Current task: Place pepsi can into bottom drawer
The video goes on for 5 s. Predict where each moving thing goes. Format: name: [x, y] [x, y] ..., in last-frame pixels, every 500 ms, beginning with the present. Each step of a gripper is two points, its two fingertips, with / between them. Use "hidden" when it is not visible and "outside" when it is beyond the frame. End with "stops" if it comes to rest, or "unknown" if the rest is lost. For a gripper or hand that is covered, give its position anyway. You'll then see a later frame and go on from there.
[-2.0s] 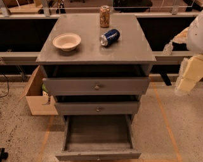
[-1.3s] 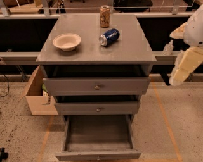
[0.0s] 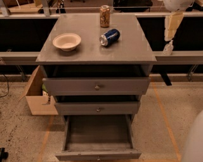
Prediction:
robot gripper: [156, 0]/[167, 40] [157, 0]/[168, 40] [147, 0]/[167, 39] [129, 4]/[160, 34] [118, 9]/[152, 32] [108, 13]/[142, 31] [100, 16]/[134, 34] [97, 20]/[128, 38] [97, 25]/[124, 43] [102, 30]/[120, 44] [107, 32]/[119, 43]

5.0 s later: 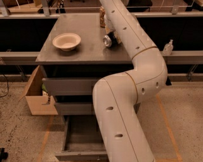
blue pepsi can: [114, 38] [122, 32] [131, 30] [145, 21] [148, 22] [148, 24] [148, 26] [146, 30] [118, 56] [91, 88] [82, 118]
robot gripper: [107, 32]/[119, 43] [116, 25]/[127, 38] [126, 23]/[134, 38] [140, 14]/[146, 31] [143, 14]/[149, 32] [140, 15]/[150, 34] [137, 16]/[151, 36] [134, 20]/[149, 41] [108, 44]/[125, 63] [81, 77]/[100, 91] [72, 113]/[90, 120]

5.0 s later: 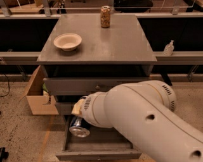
blue pepsi can: [82, 118] [86, 121] [90, 128] [94, 134] [95, 133] [96, 132] [96, 132] [94, 134] [92, 136] [91, 137] [89, 139]
robot gripper: [72, 113]/[90, 120] [77, 116]/[93, 123] [83, 121]/[97, 129] [88, 128]/[101, 134] [89, 128]/[101, 134] [91, 127]/[102, 132] [91, 128]/[102, 133] [89, 129]/[100, 134] [87, 131]/[98, 136] [86, 133]/[96, 138] [85, 134]/[95, 139]

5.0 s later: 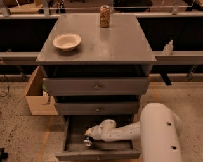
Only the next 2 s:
robot gripper: [85, 134]/[95, 139] [85, 134]/[95, 140] [84, 134]/[95, 140] [87, 130]/[101, 141] [100, 130]/[113, 141]

